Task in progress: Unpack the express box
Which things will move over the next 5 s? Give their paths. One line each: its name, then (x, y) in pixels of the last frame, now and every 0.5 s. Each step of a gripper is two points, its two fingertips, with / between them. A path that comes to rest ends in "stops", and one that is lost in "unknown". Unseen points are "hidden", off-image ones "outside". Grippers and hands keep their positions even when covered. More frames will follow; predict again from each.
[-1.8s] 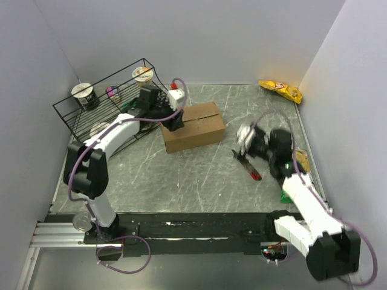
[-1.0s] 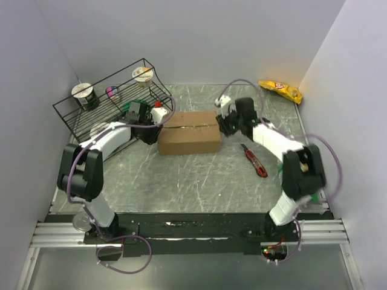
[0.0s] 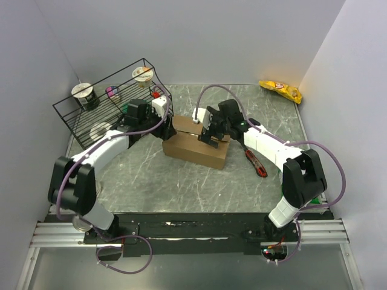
brown cardboard box: (196, 142) (197, 138) (198, 134) (198, 130) (198, 123) (196, 122) (193, 123) (193, 123) (192, 125) (204, 141) (208, 146)
left gripper: (166, 140)/(176, 134) (165, 140)/(176, 134) (165, 140)/(175, 134) (164, 140)/(175, 134) (164, 140)/(175, 134) (163, 142)/(175, 137) (160, 147)/(172, 142) (153, 147)/(164, 141) (149, 150)/(158, 146) (159, 157)/(172, 155) (162, 154)/(175, 147)
right gripper: (200, 138)/(217, 147) (202, 137)/(220, 144) (205, 135)/(223, 141) (205, 131)/(221, 134) (201, 122)/(212, 124) (204, 124)/(212, 124) (212, 128)/(218, 131) (225, 108)/(234, 117) (218, 110)/(225, 119) (217, 154)/(229, 157) (224, 149)/(237, 155)

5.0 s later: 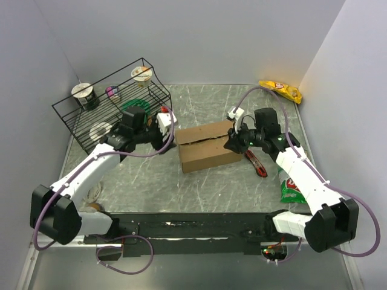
brown cardboard box: (209, 146) (209, 144) (207, 133) (207, 126) (208, 147) (204, 157) (200, 155) stops
plaid glasses case: hidden hidden hidden hidden (208, 148) (203, 152) (198, 150) (198, 150) (199, 150) (200, 152) (202, 154)
left gripper: (162, 153)/(175, 146) (187, 145)/(199, 139) (193, 125)/(201, 123) (189, 114)/(197, 111) (185, 126)/(190, 126) (180, 131)/(184, 131) (177, 128)/(181, 128) stops
right gripper: (225, 147)/(238, 153) (226, 159)/(237, 163) (227, 163)/(238, 167) (227, 154)/(238, 159) (216, 136)/(230, 136) (212, 150)/(227, 147) (210, 159)/(225, 153) (207, 161)/(220, 154) (205, 155)/(212, 152) (209, 159)/(216, 156) (221, 168)/(226, 166)

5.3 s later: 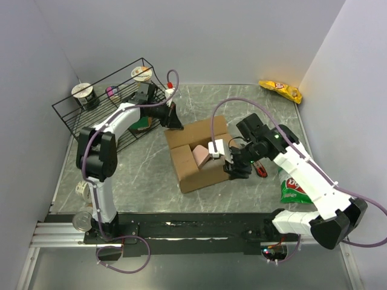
pink rectangular case: (201, 156) (199, 153) (198, 152) (198, 152) (199, 152) (199, 152) (209, 133) (244, 116) (253, 128) stops
plaid glasses case: hidden hidden (204, 151) (203, 151) (203, 151) (203, 152) (203, 152) (197, 152) (196, 155) stops
left gripper: (180, 129)/(183, 128) (179, 127)/(183, 126) (179, 126)/(183, 125) (179, 126)/(183, 124) (179, 127)/(182, 126) (178, 128)/(181, 127) (178, 129)/(181, 127) (173, 132)/(176, 131) (170, 137)/(173, 136) (171, 135)/(174, 134) (173, 136)/(176, 135)
right gripper: (230, 178)/(235, 176) (215, 157)/(222, 157) (210, 155)/(219, 158) (213, 168)/(224, 173) (206, 159)/(216, 162) (199, 149)/(208, 150) (213, 122)/(221, 124) (250, 106)/(257, 109) (260, 109)/(273, 111) (205, 120)/(217, 125) (205, 158)/(219, 162)

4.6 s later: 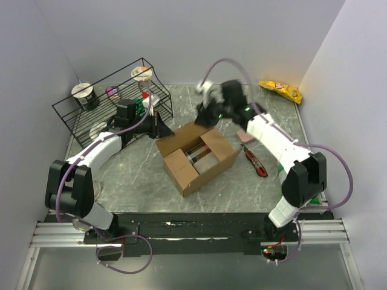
plaid glasses case: (197, 154) (198, 157) (199, 158) (200, 158) (201, 159) (201, 156) (201, 155) (202, 155) (202, 156) (229, 140) (255, 128)
right gripper: (196, 122)/(207, 127) (207, 164)/(221, 168) (207, 174)/(222, 174) (202, 170)/(217, 168) (198, 168)/(213, 164) (201, 156)/(211, 155) (199, 155)/(212, 154) (199, 162)/(214, 160) (199, 164)/(214, 161) (225, 142)/(238, 141) (247, 122)/(259, 122)

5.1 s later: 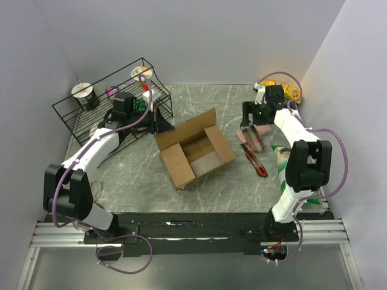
right gripper: (242, 126)/(257, 125) (225, 148)/(240, 148) (207, 171)/(222, 171) (204, 169)/(218, 168) (201, 167)/(214, 164) (201, 172)/(216, 168) (201, 177)/(218, 172) (198, 171)/(214, 167) (197, 167)/(213, 162) (203, 165)/(219, 162) (205, 166)/(221, 163)

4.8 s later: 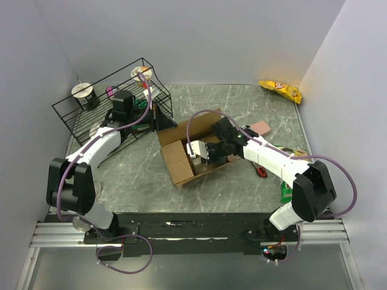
brown cardboard box: (195, 149) (198, 150) (198, 151) (199, 154) (191, 145) (184, 137) (191, 146) (195, 142) (194, 137) stops
grey rectangular case: (205, 164) (205, 165) (206, 167) (207, 172) (198, 152) (189, 132) (195, 152) hidden hidden hidden hidden
left gripper: (175, 127)/(178, 125) (176, 126)/(179, 125) (175, 128)/(179, 126) (177, 129)/(180, 127) (177, 124)/(180, 123) (178, 120)/(182, 118) (182, 123)/(185, 122) (179, 125)/(182, 123) (177, 128)/(177, 122) (173, 133)/(170, 121) (172, 133)/(173, 128)
right gripper: (207, 164)/(223, 162) (201, 168)/(217, 167) (201, 172)/(217, 169) (202, 171)/(212, 167) (207, 171)/(218, 169) (210, 170)/(223, 170) (196, 164)/(211, 165) (190, 164)/(205, 161) (189, 162)/(203, 158) (189, 159)/(203, 155) (189, 159)/(203, 155)

